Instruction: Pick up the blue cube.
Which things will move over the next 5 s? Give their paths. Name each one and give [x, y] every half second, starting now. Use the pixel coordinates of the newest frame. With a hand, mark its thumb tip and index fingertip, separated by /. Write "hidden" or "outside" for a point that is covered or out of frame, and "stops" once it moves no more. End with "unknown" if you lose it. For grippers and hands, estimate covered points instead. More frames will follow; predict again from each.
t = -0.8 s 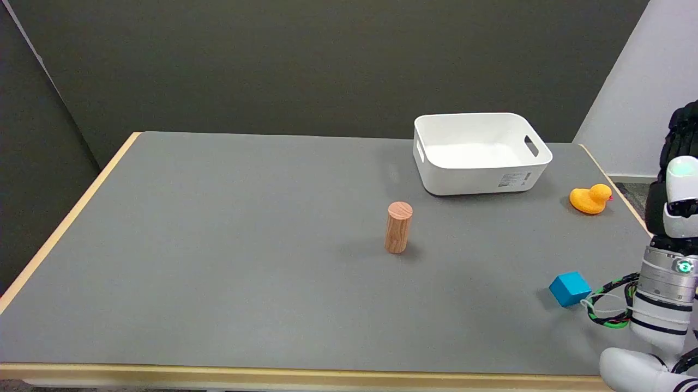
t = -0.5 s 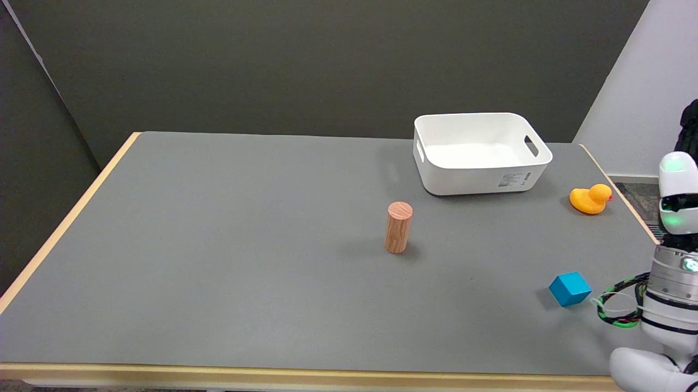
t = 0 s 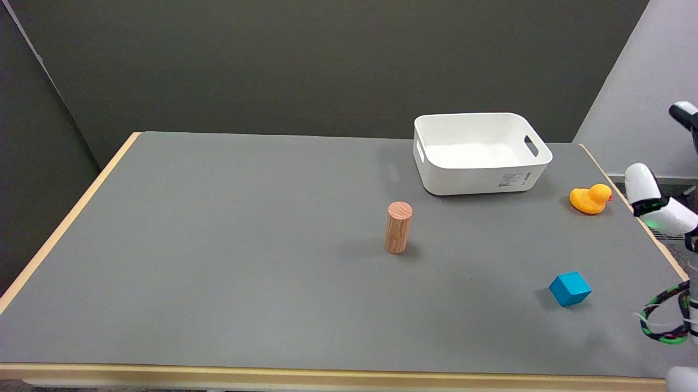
robot hand: [636, 166]/[671, 108] [626, 189]/[651, 148] [607, 219]/[624, 184] [574, 257]/[587, 212] [561, 278]/[572, 232] [551, 294]/[561, 248] [554, 293]/[564, 251] [557, 290]/[566, 251] [558, 288]/[568, 252] [557, 293]/[566, 258] [556, 295]/[563, 267]

